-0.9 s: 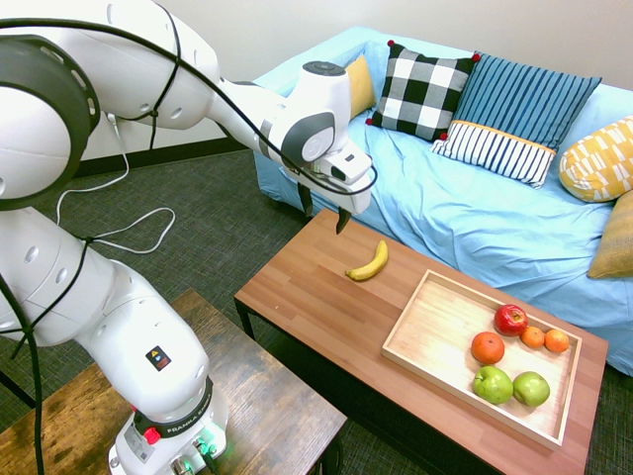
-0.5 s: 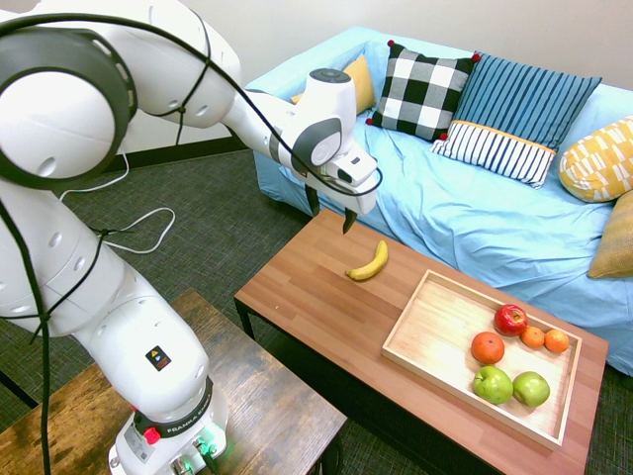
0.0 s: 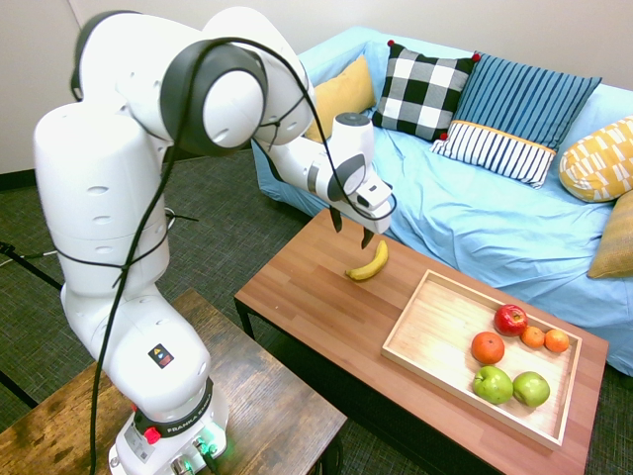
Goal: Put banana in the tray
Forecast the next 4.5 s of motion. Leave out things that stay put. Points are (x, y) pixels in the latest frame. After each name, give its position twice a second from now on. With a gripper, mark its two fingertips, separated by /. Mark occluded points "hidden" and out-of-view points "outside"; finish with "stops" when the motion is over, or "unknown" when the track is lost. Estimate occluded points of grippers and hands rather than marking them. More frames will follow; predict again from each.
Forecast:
yellow banana: (371, 265) (371, 265) (371, 265) (370, 265) (373, 261) (383, 252) (393, 243) (432, 289) (434, 324) (438, 332)
gripper: (363, 244)/(340, 229) (377, 262)/(357, 246) (383, 269)/(365, 253) (382, 273)/(365, 257) (380, 272)/(368, 260) (378, 264)/(372, 258) (404, 250)/(399, 245) (445, 291)/(439, 285) (448, 334)/(442, 327) (452, 342)/(446, 334)

